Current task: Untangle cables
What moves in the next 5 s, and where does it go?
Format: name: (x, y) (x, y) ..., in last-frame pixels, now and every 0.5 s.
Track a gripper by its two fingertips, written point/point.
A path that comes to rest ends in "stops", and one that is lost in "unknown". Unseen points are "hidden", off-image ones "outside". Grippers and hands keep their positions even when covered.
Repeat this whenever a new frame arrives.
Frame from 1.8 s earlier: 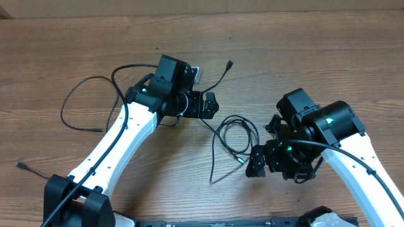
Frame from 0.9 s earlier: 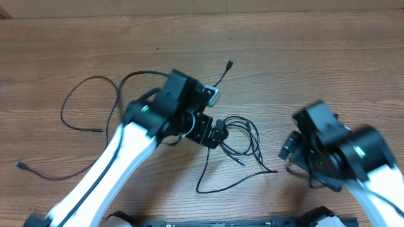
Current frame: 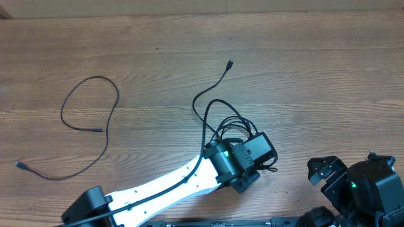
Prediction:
long black cable with silver plugs: (236, 150) (232, 134) (120, 25) (188, 66) (171, 70) (98, 51) (46, 46) (26, 63) (23, 64) (44, 80) (40, 81)
short coiled black cable: (226, 117) (226, 117) (161, 55) (134, 102) (123, 120) (123, 117) stops
robot's left gripper: (232, 162)/(246, 177) (213, 108)/(213, 108) outside (193, 29)/(193, 29) (166, 9)/(166, 9) outside (42, 28)/(42, 28) outside outside (26, 43)/(26, 43) outside/(4, 56)
robot's right gripper: (314, 165)/(341, 193) (314, 165)/(341, 193) (313, 162)/(340, 190) (313, 159)/(339, 187) (314, 164)/(341, 192) (314, 163)/(341, 190) (313, 159)/(339, 187) (308, 151)/(335, 179) (295, 142)/(325, 169) (289, 142)/(319, 168) (287, 137)/(316, 163)

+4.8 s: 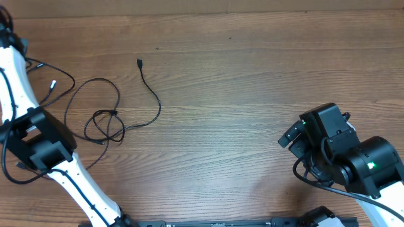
short coiled black cable: (123, 115) (123, 115) (123, 115) (123, 115) (123, 115) (123, 92) (123, 52) (123, 13) (123, 27) (141, 43) (152, 45)
robot's left gripper: (7, 66)/(10, 55) (23, 77)/(28, 47) (21, 21)/outside (83, 87)/(103, 55) (68, 132)/(87, 98) (96, 154)/(108, 125) (121, 133)/(121, 133) (110, 24)/(110, 23) (115, 16)/(115, 16) (141, 62)/(153, 39) (110, 67)/(123, 41)
robot's right gripper: (288, 139)/(317, 166) (288, 140)/(317, 166) (289, 144)/(320, 170) stops

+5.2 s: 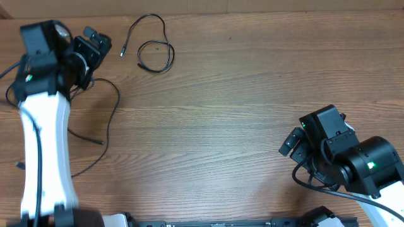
robot's left gripper: (94, 68)/(110, 41) (78, 124)/(103, 95) (85, 169)/(112, 142) (87, 175)/(114, 147) stops
robot's right gripper: (289, 148)/(323, 171) (291, 150)/(325, 173) (300, 158)/(333, 181) (315, 173)/(345, 196) (315, 173)/(345, 196) (315, 173)/(345, 196) (321, 172)/(349, 198) (341, 190)/(361, 215) (337, 181)/(352, 204) (315, 149)/(338, 156) (312, 140)/(336, 144)

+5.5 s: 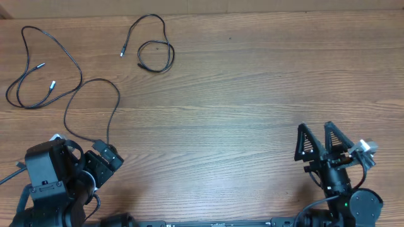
robot's left gripper: (87, 175)/(114, 148) (87, 175)/(114, 148) (87, 175)/(114, 148) (87, 175)/(114, 148) (87, 175)/(114, 147) (87, 175)/(114, 148) (87, 175)/(114, 148) (87, 175)/(114, 147) (84, 164)/(111, 137) (92, 161)/(119, 138) (120, 191)/(154, 190)
robot's right gripper: (303, 125)/(327, 123) (294, 125)/(317, 122) (294, 125)/(316, 123) (291, 127)/(319, 125) stops

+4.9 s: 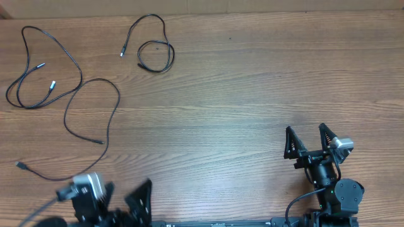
robot's left gripper: (115, 181)/(149, 179) (116, 195)/(150, 192) (121, 204)/(155, 207) (123, 193)/(155, 201) (125, 157)/(155, 161) (134, 147)/(162, 149) (132, 135)/(162, 141) (125, 130)/(158, 138) (121, 129)/(155, 137) stops

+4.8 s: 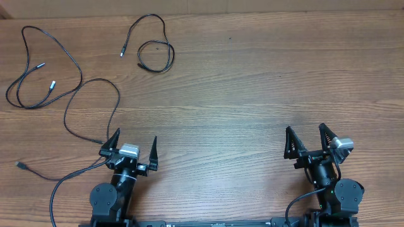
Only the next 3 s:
robot's left gripper: (121, 129)/(155, 137) (114, 131)/(148, 134) (109, 132)/(144, 133) stops

